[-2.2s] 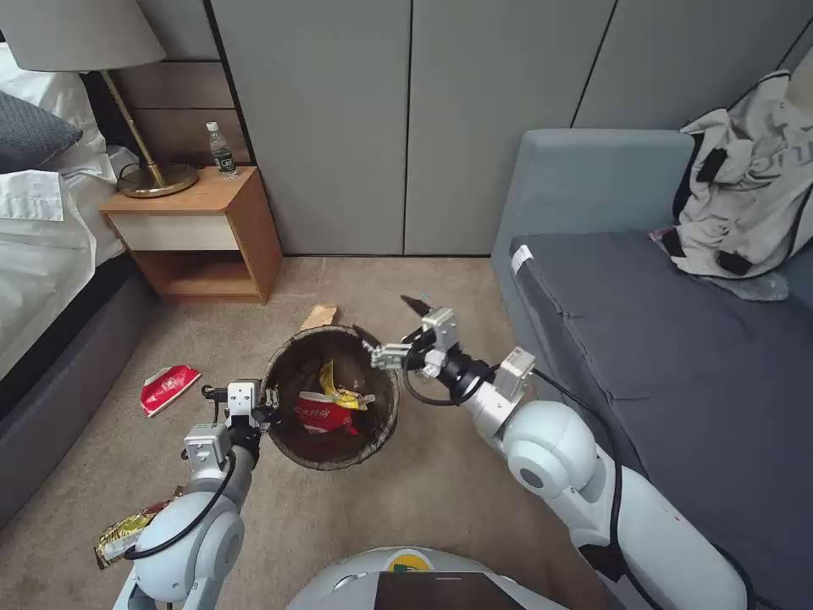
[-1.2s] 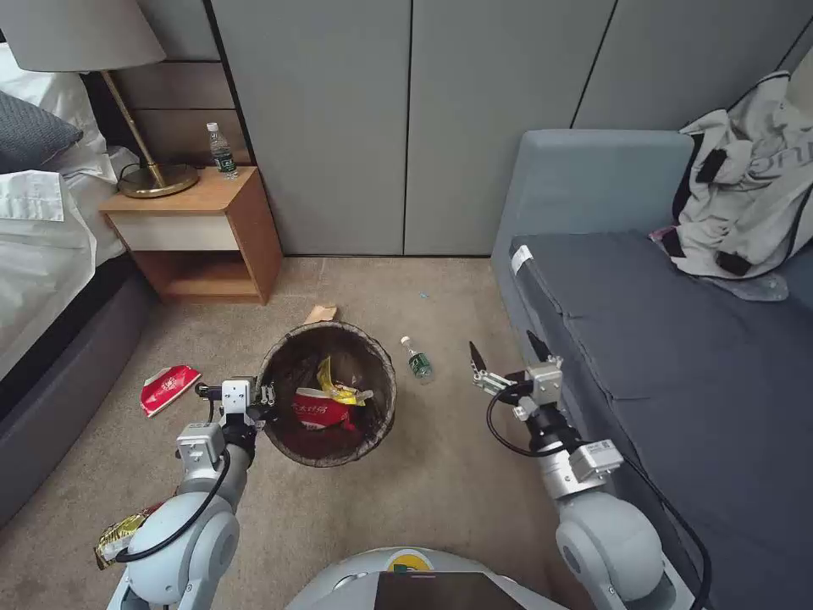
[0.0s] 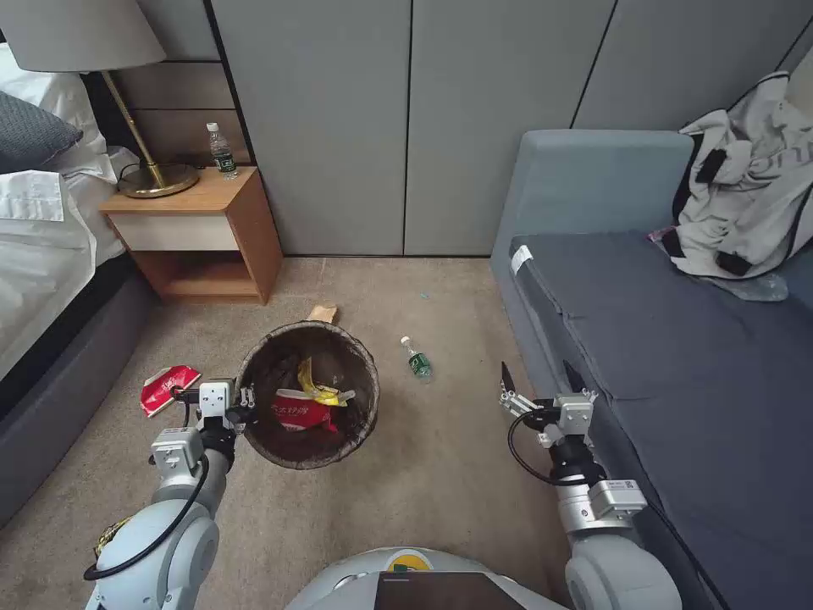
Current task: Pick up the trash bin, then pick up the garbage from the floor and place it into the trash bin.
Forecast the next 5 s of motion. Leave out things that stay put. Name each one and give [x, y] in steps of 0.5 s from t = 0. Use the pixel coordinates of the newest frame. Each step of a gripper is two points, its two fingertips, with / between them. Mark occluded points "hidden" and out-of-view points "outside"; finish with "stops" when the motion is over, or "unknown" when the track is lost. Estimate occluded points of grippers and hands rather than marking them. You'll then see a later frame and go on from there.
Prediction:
plastic bottle with green label: [418, 361] [418, 361] [426, 362] [437, 364] [448, 365] [455, 369] [456, 375] [460, 392] [463, 409] [466, 423] [466, 423]
brown paper bag: [318, 323] [318, 323] [327, 322] [339, 320] [352, 319] [359, 319] [358, 323] [358, 334] [357, 346] [357, 355] [357, 355]
robot's right gripper: [562, 363]/[504, 365] [563, 364]/[505, 365] [565, 365]/[507, 365] [562, 364]/[505, 364] [563, 365]/[506, 364] [563, 366]/[506, 365] [562, 365]/[506, 364] [561, 366]/[505, 364] [559, 365]/[502, 365] [554, 369]/[499, 370] [527, 386]/[481, 394]

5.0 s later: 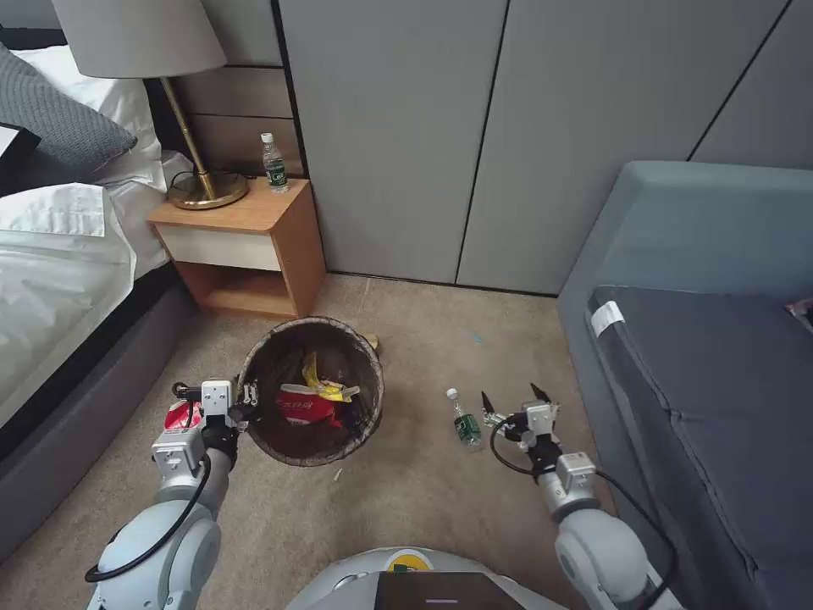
plastic bottle with green label: [466, 423] [466, 423] [466, 423] [466, 423] [466, 421] [466, 418] [469, 408] [473, 399] [457, 357] [428, 331] [366, 338]
robot's right gripper: [527, 386]/[481, 394] [493, 395]/[454, 407] [497, 403]/[462, 412] [496, 406]/[462, 415] [491, 412]/[458, 421] [485, 416]/[453, 423] [474, 417]/[459, 421] [473, 395]/[462, 397] [458, 352]/[447, 357] [427, 321]/[414, 328] [357, 341]/[345, 353]

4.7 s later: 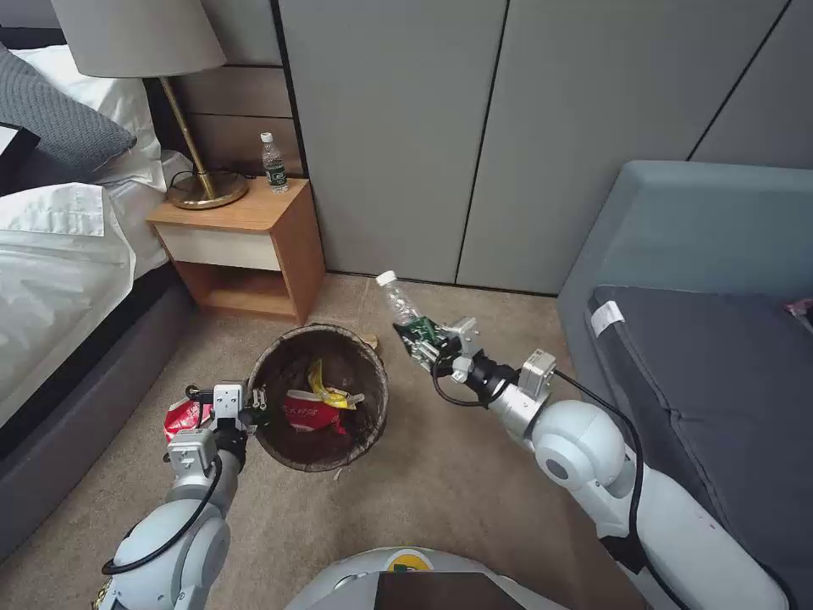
plastic bottle with green label: [413, 324] [334, 347] [322, 363] [318, 400] [317, 421] stops
robot's right gripper: [405, 321]/[392, 330] [335, 352]/[322, 365] [319, 373]/[306, 388] [331, 364]/[294, 404] [337, 353]/[295, 397] [377, 312]/[334, 349] [438, 296]/[393, 320] [499, 327]/[450, 343] [536, 357]/[482, 364] [542, 354]/[487, 361] [544, 355]/[489, 360]

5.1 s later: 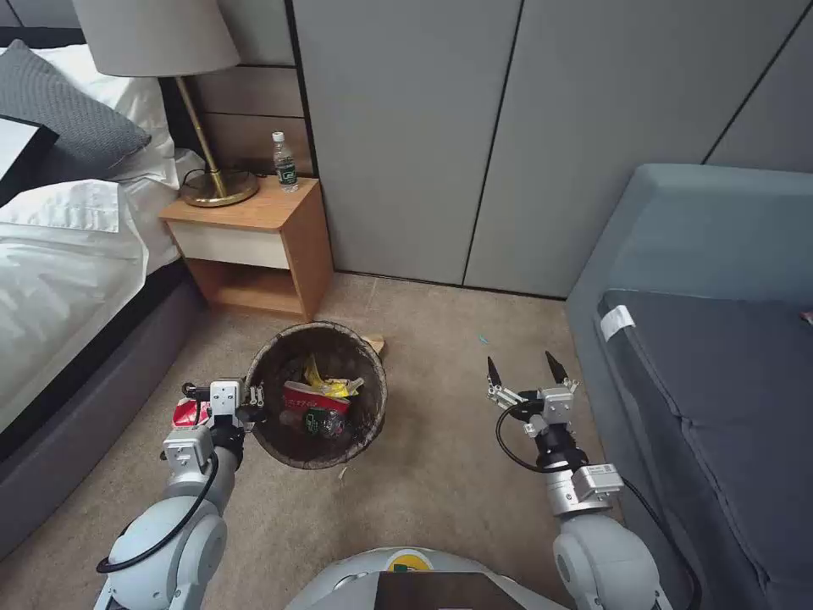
brown paper bag: [363, 355] [382, 355] [400, 356] [418, 357] [422, 357] [425, 363] [427, 380] [428, 395] [428, 405] stops
robot's right gripper: [544, 355]/[490, 360] [547, 355]/[492, 359] [549, 357]/[495, 359] [550, 357]/[495, 359] [553, 358]/[499, 359] [552, 359]/[498, 361] [551, 359]/[497, 361] [550, 360]/[496, 362] [541, 363]/[490, 365] [516, 370]/[473, 372] [497, 382]/[459, 383]

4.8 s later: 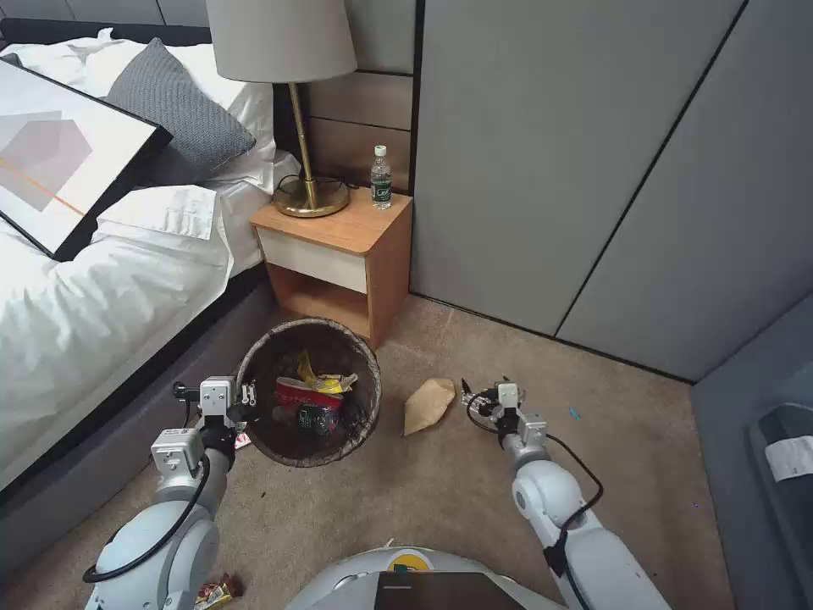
brown paper bag: [428, 405] [428, 405] [428, 405] [428, 405] [428, 405] [430, 405] [440, 405] [451, 379] [434, 356] [376, 350] [324, 349]
robot's right gripper: [500, 380]/[460, 381] [493, 387]/[456, 387] [476, 389]/[441, 389] [462, 395]/[429, 393] [457, 401]/[425, 398] [447, 397]/[432, 396] [444, 393]/[443, 393] [456, 368]/[456, 368] [449, 323]/[449, 323] [391, 307]/[391, 307] [315, 336]/[315, 336]

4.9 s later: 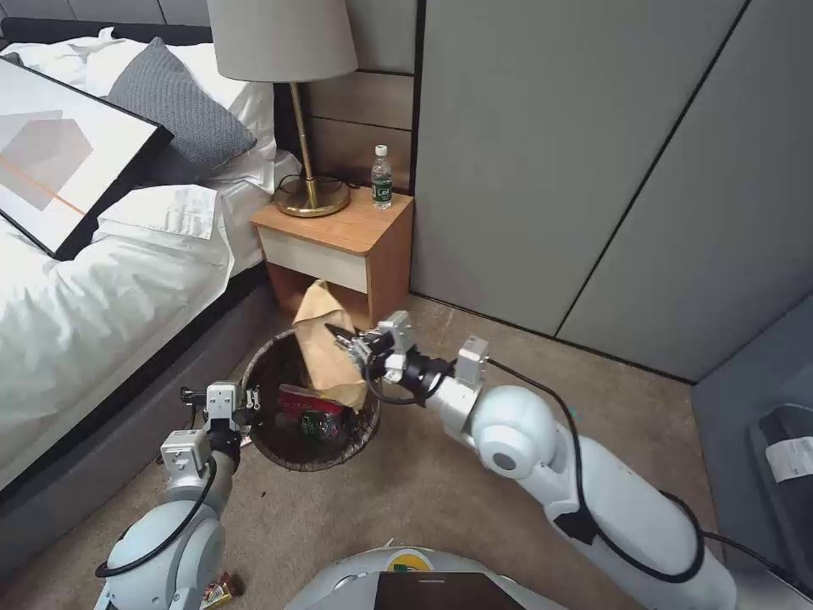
brown paper bag: [329, 346] [302, 364] [287, 379] [284, 383] [291, 386] [305, 392] stops
robot's right gripper: [330, 329]/[330, 329] [300, 347]/[295, 352] [305, 345]/[277, 367] [320, 337]/[274, 374] [326, 333]/[281, 368] [342, 334]/[293, 362] [342, 335]/[291, 358] [342, 329]/[290, 353] [370, 313]/[323, 339] [447, 293]/[400, 316] [518, 317]/[466, 334]

